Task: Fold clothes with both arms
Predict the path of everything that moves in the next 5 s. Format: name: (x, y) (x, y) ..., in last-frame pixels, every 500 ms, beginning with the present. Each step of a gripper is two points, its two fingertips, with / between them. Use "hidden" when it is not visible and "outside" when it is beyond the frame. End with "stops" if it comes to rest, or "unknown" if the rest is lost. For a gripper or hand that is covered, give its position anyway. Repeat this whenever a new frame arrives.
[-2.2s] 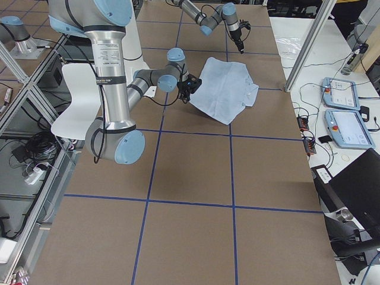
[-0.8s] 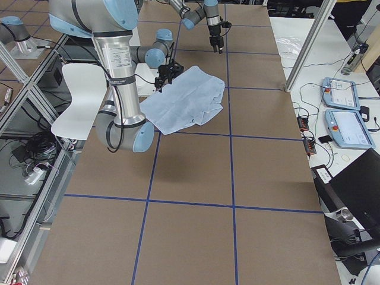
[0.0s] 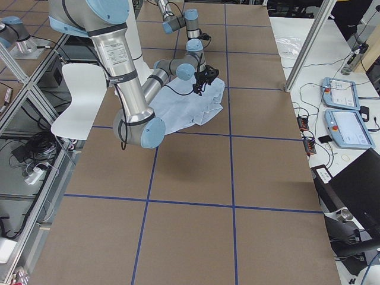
light blue shirt: (183, 102) (183, 102) (184, 101) (198, 92) (210, 83) (213, 82) stops
robot's left gripper: (194, 63)/(200, 66) (187, 68)/(193, 71) (190, 70)/(192, 71) (206, 63)/(206, 63) (238, 58)/(238, 58) (246, 57)/(249, 57) (236, 51)/(243, 52) stops
robot's right gripper: (210, 86)/(201, 95) (213, 87)/(204, 97) (213, 87)/(204, 96) (213, 86)/(204, 96) (213, 86)/(204, 96) (209, 79)/(200, 89) (195, 78)/(185, 87) (190, 78)/(179, 84) (185, 81)/(173, 86) (182, 83)/(171, 88) (182, 84)/(171, 89)

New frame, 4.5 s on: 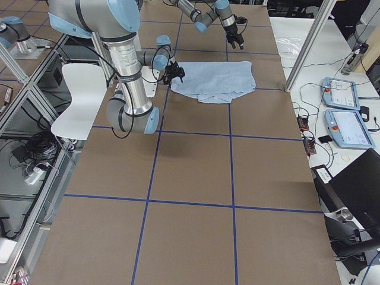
robot's left gripper: (235, 49)/(242, 50) (235, 49)/(242, 50) (235, 49)/(242, 50) (235, 49)/(242, 50) (235, 49)/(242, 49) (219, 51)/(226, 50) (192, 57)/(200, 57) (178, 62)/(186, 63) stops
robot's right gripper: (182, 83)/(171, 88) (182, 84)/(171, 89) (182, 85)/(172, 90) (177, 88)/(176, 88) (178, 86)/(178, 86) (179, 83)/(178, 83) (178, 84)/(178, 84) (177, 84)/(176, 85) (179, 84)/(173, 86) (180, 84)/(172, 87) (179, 85)/(171, 89)

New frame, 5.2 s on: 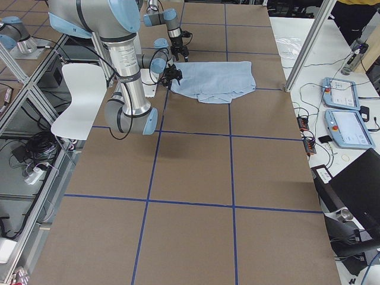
light blue shirt: (215, 81) (215, 81) (215, 81) (216, 81) (216, 81) (216, 81) (216, 81) (216, 81) (216, 81) (220, 81) (225, 80)
robot's left gripper: (179, 61)/(187, 62) (179, 61)/(187, 62) (179, 61)/(187, 62) (179, 61)/(187, 62) (178, 62)/(186, 63) (178, 62)/(185, 64) (177, 62)/(185, 64) (173, 64)/(180, 66) (179, 64)/(179, 64) (182, 56)/(182, 56) (210, 50)/(210, 50)
robot's right gripper: (179, 85)/(170, 89) (179, 85)/(170, 89) (180, 85)/(173, 89) (180, 86)/(180, 86) (181, 84)/(180, 84) (181, 84)/(180, 84) (181, 84)/(180, 84) (181, 83)/(180, 83) (181, 83)/(180, 83) (183, 78)/(183, 79) (211, 67)/(211, 67)

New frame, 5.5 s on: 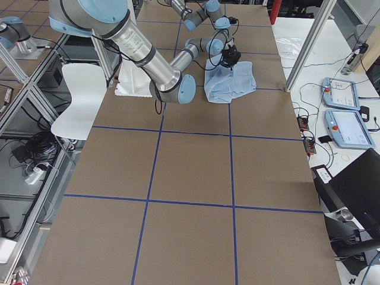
robot's left gripper: (232, 52)/(232, 52) (243, 55)/(243, 55) (252, 54)/(252, 54) (254, 56)/(255, 56) (251, 53)/(259, 54) (245, 42)/(249, 44) (238, 20)/(237, 24) outside/(227, 2) outside outside outside
robot's right gripper: (233, 71)/(232, 71) (240, 77)/(240, 77) (248, 77)/(248, 77) (252, 80)/(251, 81) (262, 75)/(251, 82) (260, 92)/(252, 101) (256, 117)/(252, 130) (243, 149)/(242, 167) (213, 169)/(214, 190) (204, 175)/(204, 197) (206, 173)/(209, 194)

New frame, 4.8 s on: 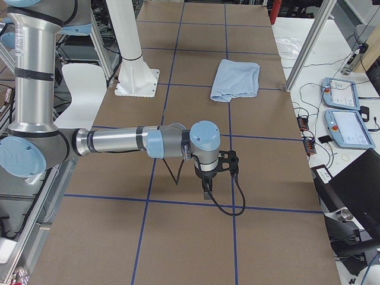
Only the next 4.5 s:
robot's right gripper: (206, 174)/(208, 196) (206, 167)/(209, 188) (207, 167)/(211, 188) (209, 166)/(214, 187) (209, 166)/(215, 187) (209, 171)/(217, 190) (210, 171)/(218, 190) (210, 169)/(219, 188) stops

